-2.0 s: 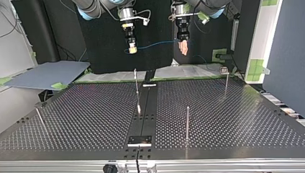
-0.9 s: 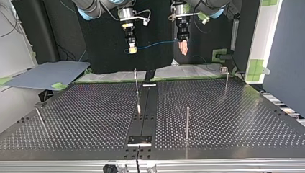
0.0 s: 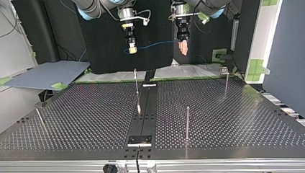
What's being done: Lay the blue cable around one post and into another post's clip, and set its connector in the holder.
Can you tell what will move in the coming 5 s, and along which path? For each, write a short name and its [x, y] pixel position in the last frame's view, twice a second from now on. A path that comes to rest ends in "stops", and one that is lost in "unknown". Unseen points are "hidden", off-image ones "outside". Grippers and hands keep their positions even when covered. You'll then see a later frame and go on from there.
blue cable: [166, 42] [166, 42] [165, 42] [164, 43] [164, 41] [164, 47] [165, 62] [169, 72] [173, 83] [174, 93] [175, 103]
robot's left gripper: [183, 47] [183, 46] [183, 46] [179, 45] [178, 43] [176, 51] [181, 69] [201, 81] [213, 95] [223, 108] [219, 116]
robot's right gripper: [133, 50] [133, 50] [132, 50] [131, 53] [131, 50] [133, 57] [128, 71] [123, 80] [126, 87] [130, 95] [130, 106]

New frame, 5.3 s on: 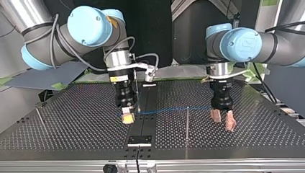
blue cable: [175, 108] [175, 112] [174, 115] [172, 115] [171, 114] [171, 112] [171, 108] [170, 103] [169, 99] [169, 96] [169, 94]
robot's left gripper: [223, 117] [225, 122] [216, 127] [211, 125] [207, 121] [203, 121] stops
robot's right gripper: [129, 115] [123, 120] [118, 125] [113, 124] [109, 111] [106, 104] [110, 91] [113, 76] [110, 65] [105, 50] [102, 44]

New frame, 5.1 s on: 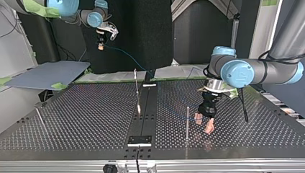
robot's left gripper: [204, 121] [205, 121] [205, 121] [206, 121] [206, 121] [206, 121] [205, 119] [202, 113] [204, 114] [203, 113] [206, 105]
robot's right gripper: [102, 46] [103, 54] [100, 65] [97, 69] [101, 65] [105, 61] stops

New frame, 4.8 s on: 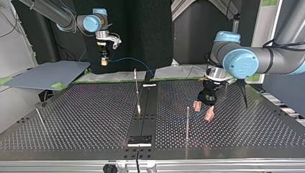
robot's left gripper: [204, 108] [211, 105] [208, 105] [204, 106] [201, 106] [202, 99] [219, 104] [213, 108] [215, 99] [213, 90] [216, 89]

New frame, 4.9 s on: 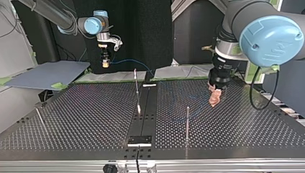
robot's left gripper: [215, 89] [216, 89] [217, 89] [217, 89] [208, 83] [183, 72] [171, 57] [165, 38] [165, 28] [161, 38] [159, 45]

